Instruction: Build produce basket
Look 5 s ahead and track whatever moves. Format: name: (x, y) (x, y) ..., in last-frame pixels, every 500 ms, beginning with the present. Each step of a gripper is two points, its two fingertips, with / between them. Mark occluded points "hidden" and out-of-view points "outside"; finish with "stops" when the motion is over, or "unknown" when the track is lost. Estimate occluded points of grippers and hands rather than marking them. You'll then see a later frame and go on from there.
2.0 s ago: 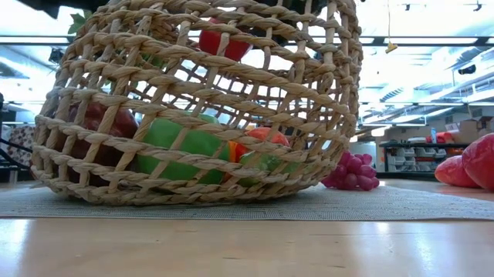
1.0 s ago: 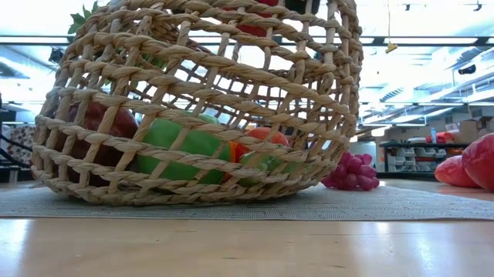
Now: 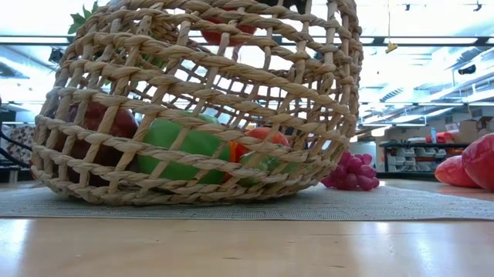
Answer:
glossy red apple: (228, 21) (253, 51) (277, 82) (302, 112) stops
robot's left gripper: (245, 24)/(247, 12) (248, 30)/(249, 18) outside (125, 72)/(125, 68) (105, 101)/(104, 101) (109, 130)/(97, 135) (104, 161)/(77, 168) (105, 165)/(75, 171) (97, 177)/(62, 183) (95, 180)/(62, 187) (95, 170)/(66, 175)
robot's right gripper: (220, 7)/(244, 27) (221, 5)/(246, 26) outside outside (252, 3)/(260, 11) (270, 10)/(275, 16) (283, 9)/(285, 17) (281, 9)/(282, 18) (281, 5)/(282, 17) stops

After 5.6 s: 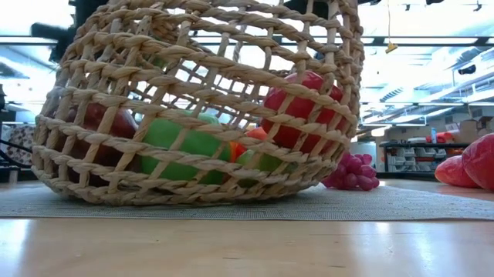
glossy red apple: (303, 112) (303, 112) (303, 112) (303, 112) (303, 112) (303, 112) (303, 112) (303, 112) (290, 108) (293, 110) (297, 112)
red-orange peach: hidden hidden hidden hidden hidden hidden hidden (252, 35) (238, 68) (226, 112) (198, 124)
woven basket: (199, 96) (199, 96) (199, 96) (199, 96) (199, 96) (199, 96) (199, 96) (199, 96) (185, 94) (190, 94) (197, 96)
robot's left gripper: (122, 115)/(104, 119) (166, 52)/(158, 50) outside outside outside (261, 31)/(234, 49) (265, 29)/(240, 48) (271, 53)/(257, 35) (259, 99)/(234, 101) (265, 99)/(239, 102) (270, 22)/(258, 21)
robot's right gripper: (281, 5)/(282, 17) (281, 4)/(282, 17) (281, 6)/(283, 18) outside outside outside/(352, 5) outside/(348, 19) outside/(349, 12) outside/(349, 10) outside/(348, 10) outside

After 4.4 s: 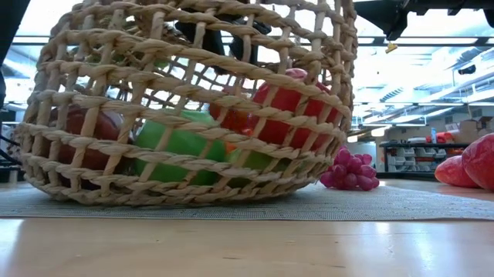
red-orange peach: (233, 109) (198, 124) stops
robot's left gripper: (261, 101)/(235, 103) (275, 44)/(259, 44) (193, 29)/(186, 12) (119, 37)/(120, 13) (32, 88)/(22, 72) outside outside outside outside outside (83, 16)/outside
robot's right gripper: outside/(348, 11) outside outside outside outside outside outside outside outside stops

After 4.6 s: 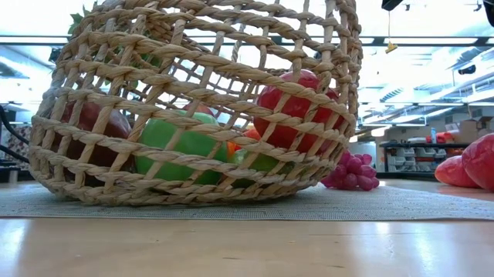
green pear: hidden hidden hidden hidden hidden hidden (252, 10) (264, 6) (275, 11) (269, 38) (267, 71)
robot's left gripper: outside outside outside outside outside (269, 17)/(246, 36) (270, 19)/(247, 39) outside (296, 27)/(284, 12) (282, 63)/(277, 52) (266, 105)/(262, 104)

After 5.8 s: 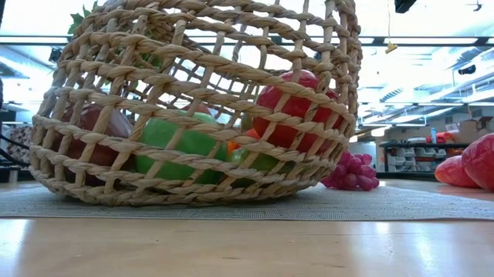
red pomegranate: (489, 162) (489, 162) (489, 162) (489, 162) (489, 162) (489, 162) (489, 162) (489, 162) (489, 162) (489, 162) (476, 148)
robot's left gripper: (257, 39)/(256, 33) (231, 25)/(227, 15) (195, 32)/(193, 15) (178, 54)/(177, 31) (159, 69)/(153, 45) (146, 75)/(140, 55) (142, 85)/(136, 67) stops
robot's right gripper: outside outside outside outside outside (423, 95)/(411, 110) (481, 130)/(447, 124) outside/(476, 131) outside/(475, 142) outside/(482, 145) outside/(479, 140)

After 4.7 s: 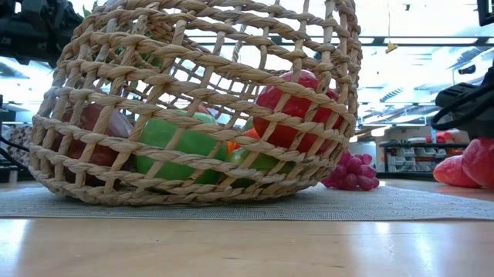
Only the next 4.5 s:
red pomegranate: (489, 162) (469, 137) (446, 100) hidden hidden hidden hidden (277, 1) (271, 1) hidden
robot's right gripper: outside/(483, 147) outside/(464, 127) (465, 104)/(434, 93) (404, 39)/(387, 44) outside outside outside (291, 31)/outside (285, 29)/outside outside/(238, 9)

